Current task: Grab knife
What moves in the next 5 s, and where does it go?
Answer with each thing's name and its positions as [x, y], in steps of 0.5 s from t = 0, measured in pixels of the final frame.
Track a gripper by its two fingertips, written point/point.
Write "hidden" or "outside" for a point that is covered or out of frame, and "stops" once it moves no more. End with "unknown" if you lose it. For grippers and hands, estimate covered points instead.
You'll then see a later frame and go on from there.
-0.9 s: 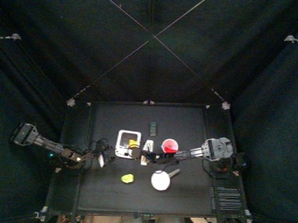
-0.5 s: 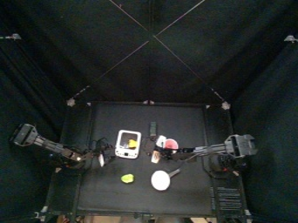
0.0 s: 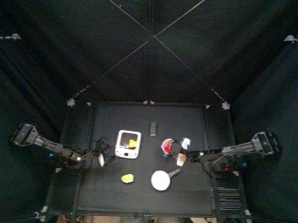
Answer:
robot's right gripper: [167, 154]/[170, 144] [176, 159]/[178, 148] [176, 152]/[179, 142] [176, 146]/[180, 137] [178, 147]/[182, 138] [177, 140]/[182, 131] [177, 144]/[182, 136] [179, 145]/[185, 138] [181, 142]/[187, 137] [180, 144]/[185, 139] [178, 148]/[182, 143]

